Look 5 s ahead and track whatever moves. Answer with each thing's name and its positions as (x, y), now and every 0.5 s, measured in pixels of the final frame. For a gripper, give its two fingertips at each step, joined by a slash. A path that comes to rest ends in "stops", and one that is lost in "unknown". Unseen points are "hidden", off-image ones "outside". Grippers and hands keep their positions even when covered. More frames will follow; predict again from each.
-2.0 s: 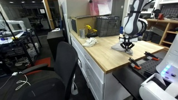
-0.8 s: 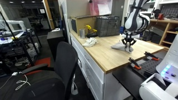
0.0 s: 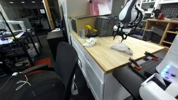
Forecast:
grey cloth: (122, 48) (122, 48) (122, 48) (121, 48) (120, 48) (118, 48) (118, 48) (118, 48) (117, 48) (114, 49) (111, 49)
gripper: (121, 42)/(114, 39) (116, 43)/(114, 43) (114, 44)/(113, 44) (113, 47)/(113, 47) (111, 48)/(111, 48) (99, 48)/(99, 48) (102, 45)/(102, 45) (112, 43)/(111, 43) (113, 47)/(113, 47) (112, 48)/(112, 48) (104, 49)/(104, 49)

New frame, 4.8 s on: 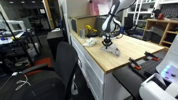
grey cloth: (112, 49) (110, 49) (109, 49) stops
gripper: (106, 49)/(106, 49) (103, 48)/(103, 48) (106, 45)/(106, 45) (107, 43)/(107, 43) (110, 42)/(110, 42) (111, 42)/(108, 42) (113, 42)/(108, 42) (115, 35)/(108, 36) (112, 37)/(107, 39) (112, 39)/(108, 41) (111, 42)/(108, 44)

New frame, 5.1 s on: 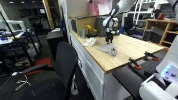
grey cloth: (108, 49) (108, 46) (108, 43) (107, 40) (108, 41) (108, 41) (107, 42) stops
gripper: (111, 43)/(108, 44) (109, 44)/(108, 45) (109, 41)/(109, 41) (109, 34)/(109, 34) (110, 34)/(110, 34) (110, 36)/(110, 37) (108, 38)/(108, 39) (109, 40)/(107, 41) (110, 36)/(105, 38) (111, 35)/(106, 35) (110, 37)/(109, 37)

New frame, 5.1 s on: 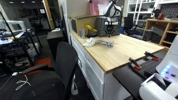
gripper: (110, 38)/(109, 38) (109, 43)/(109, 43) (108, 47)/(108, 47) (108, 45)/(108, 45) (113, 37)/(113, 37) (116, 30)/(116, 30) (118, 26)/(118, 26) (121, 19)/(120, 19) (124, 15)/(120, 15) (125, 15)/(119, 14) (123, 12)/(116, 11)

